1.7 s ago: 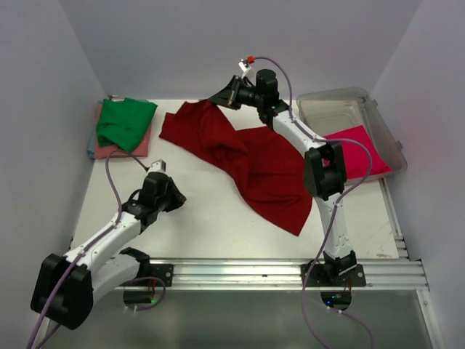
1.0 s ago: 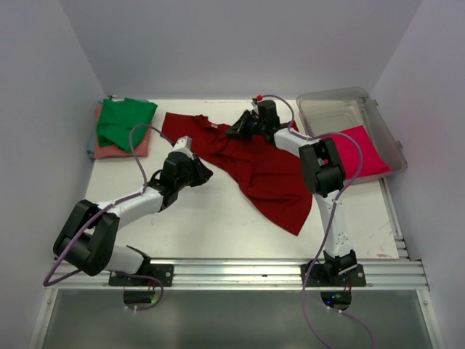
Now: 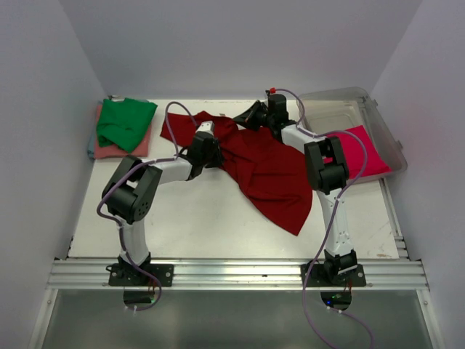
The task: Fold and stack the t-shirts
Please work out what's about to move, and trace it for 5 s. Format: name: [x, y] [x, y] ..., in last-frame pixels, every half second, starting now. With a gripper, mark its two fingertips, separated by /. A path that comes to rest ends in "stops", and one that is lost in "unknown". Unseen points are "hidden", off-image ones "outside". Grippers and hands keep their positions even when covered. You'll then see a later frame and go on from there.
dark red t-shirt: [251, 165] [251, 165] [251, 165] [252, 165] [252, 165] [253, 165] [254, 165] [253, 165] [247, 168] [234, 184] [232, 199]
robot's left gripper: [217, 159]/[223, 158] [220, 159]/[226, 158] [221, 154]/[228, 154] [222, 155]/[228, 155] [220, 156]/[226, 155] [227, 154]/[228, 154] [226, 153]/[226, 153] [215, 155]/[215, 155] [182, 173]/[182, 173] [169, 214]/[169, 214] [160, 227]/[178, 218]
robot's right gripper: [234, 121]/[234, 121] [234, 123]/[234, 123] [238, 123]/[238, 123] [238, 123]/[238, 123] [241, 124]/[241, 124] [241, 125]/[241, 125] [242, 125]/[242, 125] [237, 124]/[248, 134] [254, 156]/[276, 159] [276, 196]/[302, 198] [276, 197]/[302, 197]

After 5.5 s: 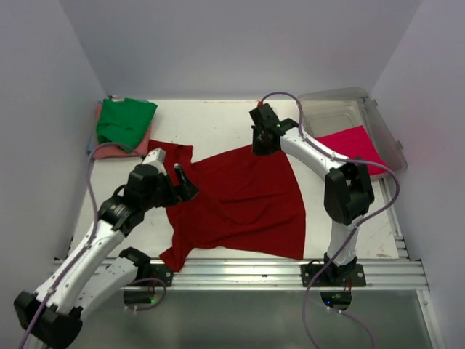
dark red t-shirt: [232, 203] [232, 203] [235, 201] [240, 197] [244, 193] [237, 199] [236, 200] [236, 200] [236, 200] [236, 199] [238, 194]
robot's left gripper: [175, 194]/[197, 189] [185, 174]/[185, 174] [176, 186]/[176, 186] [193, 175]/[193, 175] [171, 173]/[171, 173] [162, 207]/[162, 207] [160, 219]/[160, 219] [161, 218]/[161, 218] [165, 192]/[165, 192] [169, 196]/[169, 196] [167, 199]/[167, 199]
robot's right gripper: [258, 153]/[258, 153] [246, 152]/[246, 152] [262, 150]/[262, 150] [266, 149]/[266, 149] [282, 146]/[282, 146] [289, 142]/[289, 142] [247, 131]/[247, 131] [219, 157]/[219, 157] [216, 163]/[216, 163] [219, 161]/[219, 161] [241, 140]/[241, 140]

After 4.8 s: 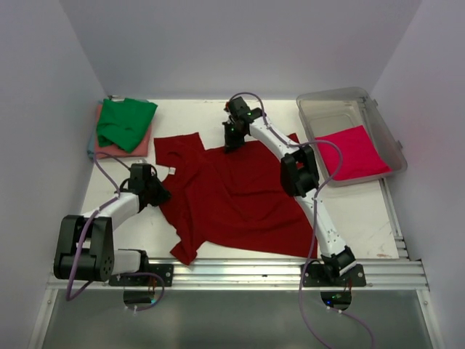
dark red t-shirt: [237, 197] [239, 190] [240, 185] [237, 185] [234, 185] [230, 185] [226, 182] stops
robot's left gripper: [169, 196]/[169, 196] [164, 209]/[164, 209] [162, 195]/[162, 195] [177, 149]/[177, 149] [185, 137]/[185, 137] [185, 135]/[185, 135] [181, 121]/[181, 121] [177, 112]/[178, 111] [182, 156]/[187, 154] [184, 164]/[184, 164] [183, 176]/[183, 176]
robot's right gripper: [227, 152]/[227, 152] [252, 132]/[252, 132] [245, 130]/[245, 130] [218, 135]/[222, 135] [248, 155]/[248, 155] [259, 171]/[259, 171] [265, 179]/[265, 179] [260, 187]/[260, 187] [264, 180]/[283, 180] [233, 136]/[233, 136] [218, 139]/[218, 139]

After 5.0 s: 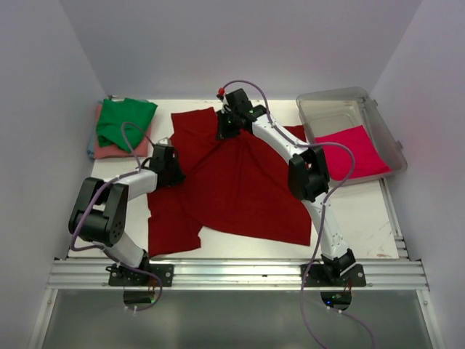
dark red t-shirt: [225, 181] [229, 186] [229, 187] [229, 187] [220, 177] [216, 175] [216, 175] [220, 171] stops
robot's left gripper: [184, 178]/[184, 178] [191, 203]/[191, 203] [189, 135]/[189, 135] [187, 151]/[187, 151] [189, 126]/[189, 126] [186, 132]/[186, 132] [186, 129]/[186, 129] [184, 154]/[184, 154] [173, 150]/[174, 150] [166, 200]/[174, 197] [152, 239]/[175, 229]
robot's right gripper: [217, 139]/[217, 139] [206, 138]/[206, 138] [221, 155]/[221, 155] [250, 168]/[250, 168] [270, 180]/[270, 180] [286, 173]/[286, 173] [291, 156]/[291, 156] [291, 142]/[291, 142] [287, 140]/[287, 140] [283, 169]/[305, 172] [280, 191]/[304, 194]

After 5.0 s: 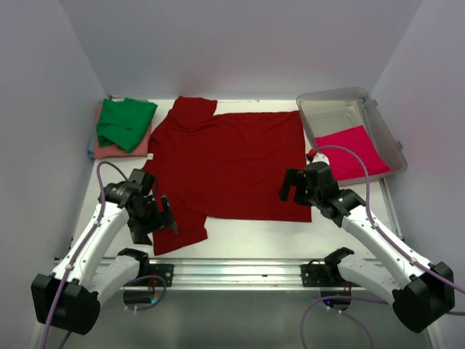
robot's left gripper: [152, 242]/[176, 232] [154, 241]/[179, 234] [158, 249]/[181, 243] [159, 250]/[182, 244] [165, 247]/[176, 245] [163, 248]/[174, 246] [168, 248]/[173, 247] [160, 249]/[181, 246] [170, 251]/[180, 249] [178, 244]/[178, 244] [180, 238]/[181, 238]
robot's right gripper: [280, 192]/[303, 196] [284, 196]/[307, 199] [288, 198]/[311, 201] [288, 199]/[311, 201] [291, 199]/[312, 202] [294, 200]/[315, 204] [295, 200]/[316, 204] [295, 200]/[317, 204] [296, 199]/[317, 203] [297, 199]/[320, 205] [302, 205]/[322, 213]

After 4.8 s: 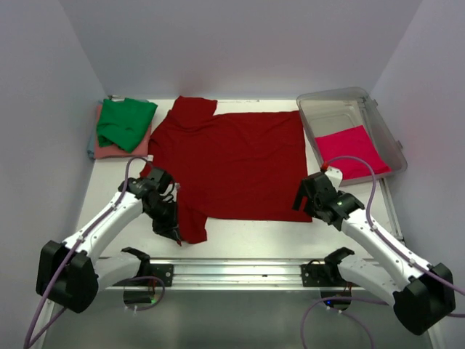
dark red t-shirt: [226, 167] [227, 167] [228, 167] [228, 167] [228, 167] [228, 167] [228, 167] [228, 167] [227, 163] [225, 158] [225, 155]
clear plastic bin: [350, 135] [352, 129] [354, 124] stops
folded bright pink t-shirt: [351, 153] [351, 148] [352, 142] stops
robot's left gripper: [180, 239]/[180, 239] [182, 238]/[182, 238] [182, 238]/[183, 238] [183, 238]/[184, 238] [184, 238]/[184, 238] [185, 238]/[185, 238] [185, 238]/[185, 238] [184, 238]/[185, 237] [177, 218]/[177, 218] [173, 196]/[173, 196] [160, 174]/[160, 174]
robot's right gripper: [298, 204]/[322, 212] [306, 208]/[324, 215] [319, 176]/[330, 182] [327, 176]/[327, 176] [311, 173]/[328, 181] [306, 213]/[319, 218] [305, 215]/[318, 221] [311, 214]/[311, 214] [312, 200]/[312, 200] [310, 187]/[310, 187] [312, 176]/[312, 176]

